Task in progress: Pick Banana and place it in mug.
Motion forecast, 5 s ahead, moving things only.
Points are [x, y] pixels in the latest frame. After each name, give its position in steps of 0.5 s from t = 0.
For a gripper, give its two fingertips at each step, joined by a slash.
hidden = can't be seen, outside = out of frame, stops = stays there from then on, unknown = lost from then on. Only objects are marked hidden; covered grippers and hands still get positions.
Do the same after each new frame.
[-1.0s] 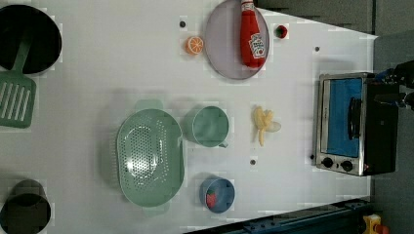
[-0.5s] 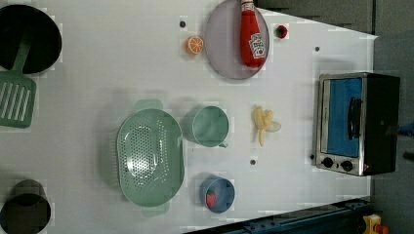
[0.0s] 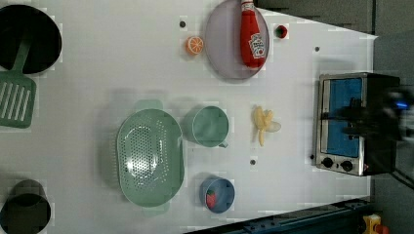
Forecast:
peeled toy banana: [265, 123] [265, 123] [265, 123] [265, 119] [281, 117] [323, 122] [310, 121] [265, 130] [230, 133] [221, 132] [206, 127]
black robot gripper: [321, 116]/[326, 116] [273, 147]/[279, 146] [257, 131]/[265, 130] [256, 126]/[261, 125] [272, 124]/[277, 123] [312, 133]/[317, 131] [298, 134]/[303, 132] [253, 143]/[259, 141] [217, 145]/[223, 143] [208, 144]/[214, 142] [213, 131]/[219, 130]

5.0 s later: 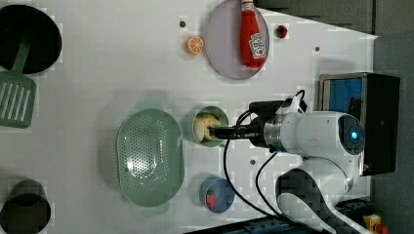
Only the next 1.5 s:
black robot gripper: [209, 132]/[215, 131] [265, 118]/[270, 119] [346, 114]/[351, 114] [395, 119]/[400, 119]

